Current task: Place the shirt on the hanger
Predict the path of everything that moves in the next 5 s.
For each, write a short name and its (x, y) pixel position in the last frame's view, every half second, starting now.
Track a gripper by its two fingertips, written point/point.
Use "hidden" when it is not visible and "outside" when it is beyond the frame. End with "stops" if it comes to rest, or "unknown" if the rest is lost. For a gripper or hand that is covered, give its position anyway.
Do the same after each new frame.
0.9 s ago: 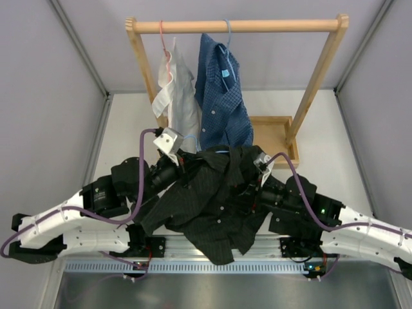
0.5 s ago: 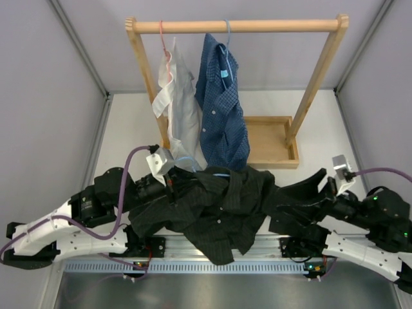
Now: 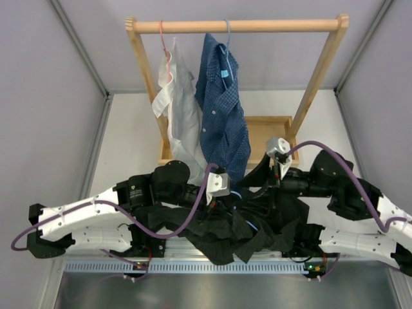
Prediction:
dark pinstriped shirt: (229, 225) (229, 224) (226, 208) (232, 205) (226, 202) (229, 200) (233, 209) (236, 216) (237, 217) (237, 219) (233, 219)
light blue hanger: (239, 215) (248, 210) (272, 202) (277, 196) (268, 185) (267, 178) (269, 189) (266, 198) (264, 201) (262, 206) (255, 206)
robot's left gripper: (237, 217)/(237, 218) (234, 187)/(239, 216) (163, 165)/(177, 183) (193, 168)/(193, 168) (154, 164)/(154, 164) (144, 163)/(155, 162) (141, 128)/(153, 157) (253, 179)/(253, 208) (243, 188)/(242, 199) (242, 202)/(242, 203) (232, 202)/(232, 203)
robot's right gripper: (235, 203)/(236, 187) (235, 192)/(235, 192) (274, 162)/(274, 162) (276, 165)/(276, 165) (289, 163)/(289, 163) (281, 149)/(281, 149) (279, 160)/(279, 160) (270, 175)/(270, 175) (269, 179)/(269, 179) (272, 192)/(273, 177) (293, 224)/(292, 203)

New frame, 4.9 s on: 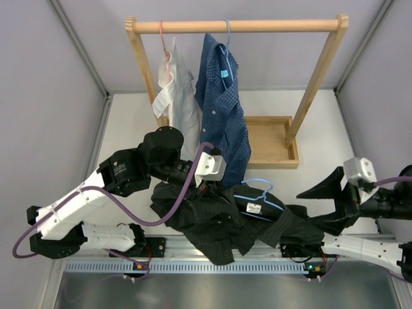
dark pinstriped shirt: (233, 219) (232, 218) (241, 209) (301, 190) (340, 171) (301, 183) (286, 156) (287, 141) (280, 145) stops
light blue hanger: (255, 206) (255, 205) (269, 190) (374, 173) (398, 130) (304, 119) (294, 74) (303, 59) (291, 67) stops
robot's left gripper: (232, 202)/(232, 203) (232, 202)/(232, 202) (230, 167)/(231, 200) (123, 125)/(145, 142) (118, 137)/(144, 146) (126, 142)/(156, 144) (91, 139)/(119, 126) (87, 147)/(109, 132) (92, 147)/(114, 133) (102, 146)/(126, 135) (101, 158)/(126, 148)
robot's right gripper: (297, 219)/(296, 198) (277, 218)/(276, 214) (290, 203)/(290, 203) (406, 190)/(406, 190) outside (309, 136)/(309, 136) (295, 94)/(295, 94) (304, 77)/(304, 77) (288, 83)/(288, 83) (289, 95)/(316, 95) (338, 147)/(371, 153)

